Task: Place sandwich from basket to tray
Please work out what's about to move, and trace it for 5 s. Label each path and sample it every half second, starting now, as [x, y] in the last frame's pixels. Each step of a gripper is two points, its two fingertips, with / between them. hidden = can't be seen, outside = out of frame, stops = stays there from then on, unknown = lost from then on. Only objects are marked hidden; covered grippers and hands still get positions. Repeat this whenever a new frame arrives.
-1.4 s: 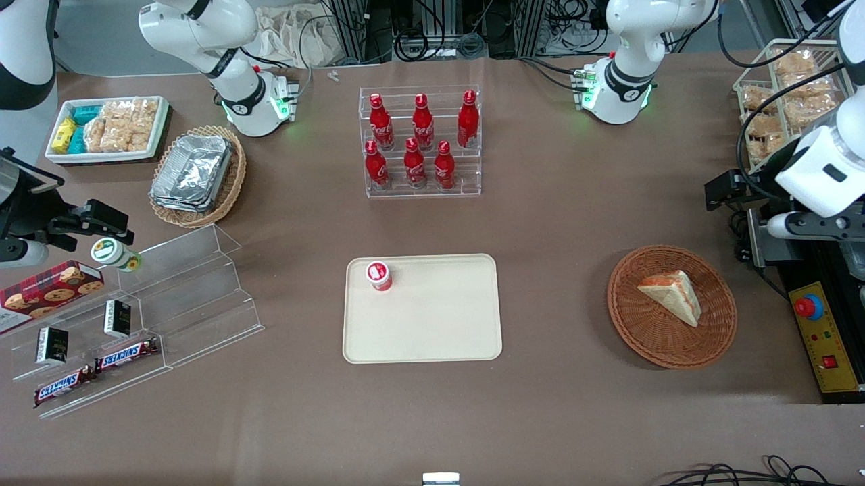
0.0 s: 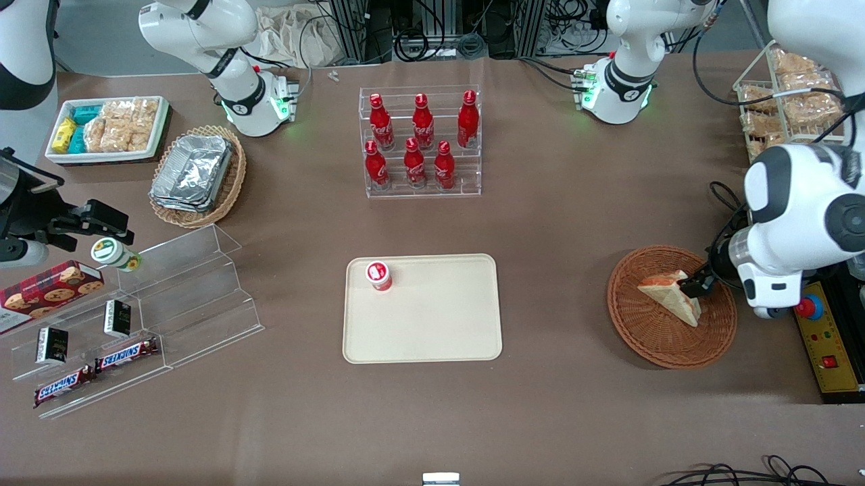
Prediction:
triangular sandwich: [673, 294] [673, 294] [673, 294] [695, 276] [644, 255] [590, 266] [538, 282] [486, 297] stops
gripper: [684, 287]/[709, 257] [676, 298]/[695, 269] [668, 297]/[679, 277] [687, 281]/[695, 270] [649, 245]/[659, 242] [538, 236]/[548, 236] [487, 267]/[495, 267] [473, 286]/[481, 286] [476, 291]/[495, 291] [513, 274]/[557, 272] [641, 254]/[692, 248]

